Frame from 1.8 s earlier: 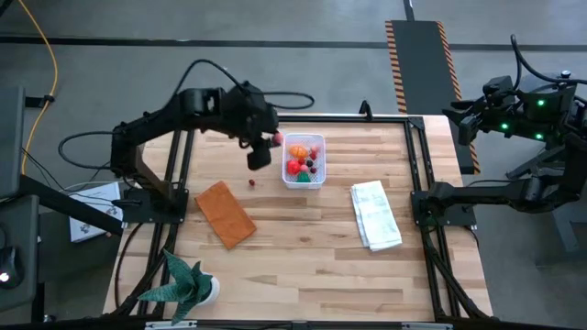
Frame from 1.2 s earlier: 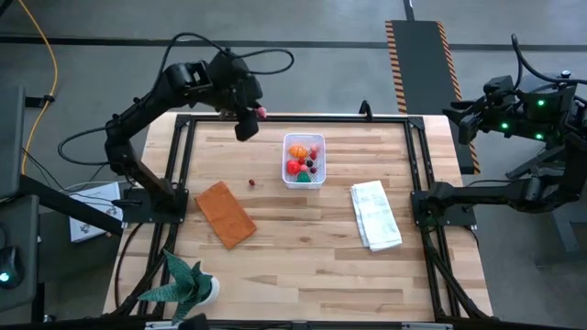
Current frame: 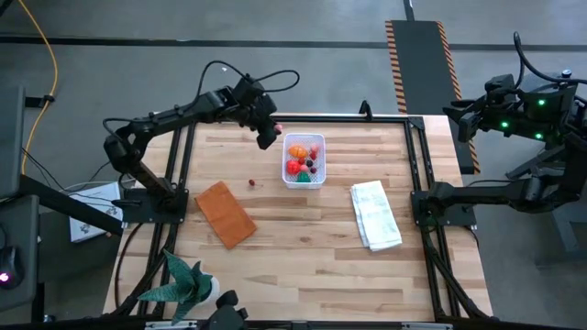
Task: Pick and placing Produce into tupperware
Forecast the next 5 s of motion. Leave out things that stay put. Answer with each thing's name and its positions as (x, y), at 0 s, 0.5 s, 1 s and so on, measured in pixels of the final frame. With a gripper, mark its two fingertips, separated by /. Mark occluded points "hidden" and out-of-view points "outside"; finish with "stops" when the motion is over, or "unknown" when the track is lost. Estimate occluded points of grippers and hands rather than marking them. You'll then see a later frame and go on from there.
pink toy fruit: (278, 128) (291, 143) (293, 152) (294, 153) (295, 153) (304, 156) stops
robot's left gripper: (277, 125)/(280, 132) (291, 138)/(294, 146) (293, 149)/(295, 156) (293, 149)/(296, 156) (294, 151)/(297, 158) (293, 150)/(298, 160) (294, 147)/(298, 158) (292, 152)/(293, 154) (275, 144)/(275, 144) (241, 140)/(241, 141) (213, 153)/(213, 153)

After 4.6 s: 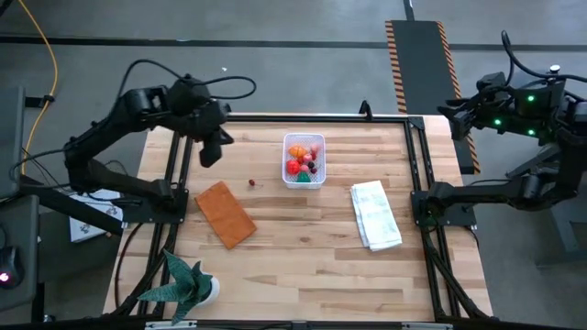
robot's left gripper: (233, 141)/(233, 141) (212, 158)/(212, 158) (216, 182)/(217, 182) (225, 176)/(226, 177) (236, 179)/(237, 179) (239, 179)/(241, 185) (241, 176)/(241, 185) (243, 178)/(243, 188) (245, 176)/(244, 187) (245, 177)/(244, 188) (250, 175)/(248, 185)
robot's right gripper: (435, 108)/(443, 103) (431, 108)/(438, 103) (426, 108)/(434, 103) (424, 109)/(431, 104) (424, 109)/(431, 104) (423, 110)/(431, 105) (423, 110)/(431, 105) (422, 110)/(430, 105) stops

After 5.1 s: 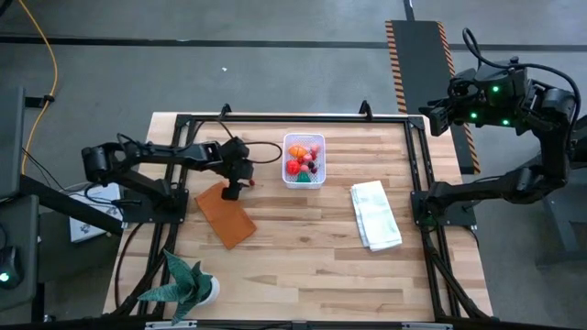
robot's left gripper: (251, 175)/(249, 186) (252, 177)/(249, 187) (252, 179)/(249, 189) (253, 180)/(249, 190) (252, 182)/(250, 189) (253, 183)/(251, 190) (253, 183)/(251, 190) (253, 185)/(252, 190) (255, 185)/(254, 188) (263, 176)/(263, 179) (260, 175)/(260, 178)

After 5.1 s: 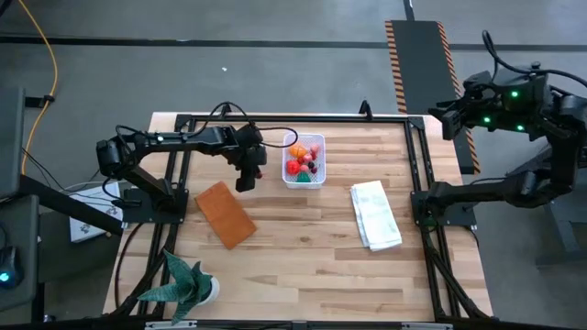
dark red grape: (260, 174) (259, 169) (259, 162) (262, 151) (261, 134) (266, 116) (271, 99) (273, 95) (281, 102) (292, 108) (301, 111)
robot's left gripper: (260, 174)/(260, 177) (261, 168)/(261, 171) (258, 162)/(258, 165) (264, 151)/(264, 154) (261, 137)/(262, 140) (273, 121)/(274, 124) (272, 94)/(274, 98) (271, 94)/(274, 97) (280, 101)/(282, 105) (291, 112)/(292, 115) (300, 107)/(302, 110)

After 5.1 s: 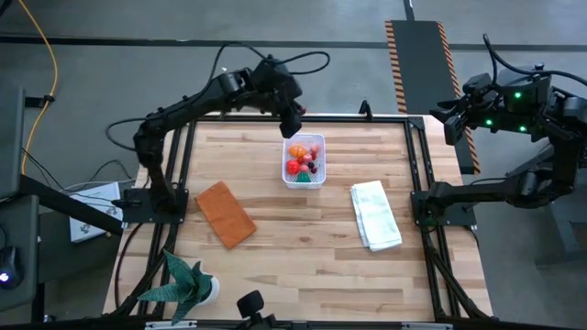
dark red grape: (303, 111) hidden hidden hidden hidden hidden hidden hidden hidden hidden (307, 163)
robot's left gripper: (300, 109)/(302, 112) (299, 116)/(301, 119) (300, 129)/(302, 132) (302, 141)/(303, 144) (306, 148)/(307, 151) (303, 151)/(304, 154) (304, 157)/(305, 160) (303, 162)/(305, 164) (303, 161)/(305, 166) (299, 161)/(303, 169) (313, 149)/(315, 154)

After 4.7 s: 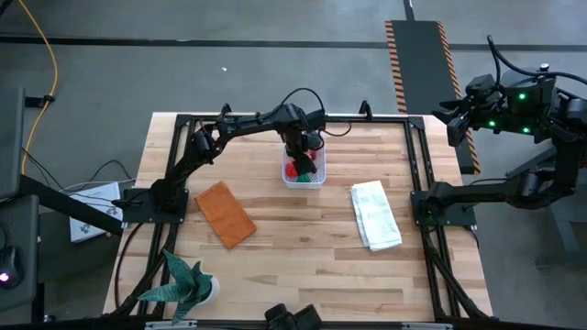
robot's left gripper: (297, 162)/(301, 170) (312, 141)/(313, 144) (314, 118)/(315, 118) (267, 85)/(267, 85) (173, 91)/(173, 91) (163, 128)/(163, 128) (186, 145)/(186, 145) (191, 149)/(191, 149) (199, 148)/(199, 148) (207, 155)/(207, 155) (219, 161)/(219, 161)
robot's right gripper: (430, 113)/(437, 106) (430, 113)/(437, 106) (430, 113)/(437, 106) (437, 115)/(439, 112) (482, 124)/(482, 123) (454, 138)/(454, 138) (407, 138)/(407, 138) (391, 147)/(391, 147) (386, 160)/(386, 160) stops

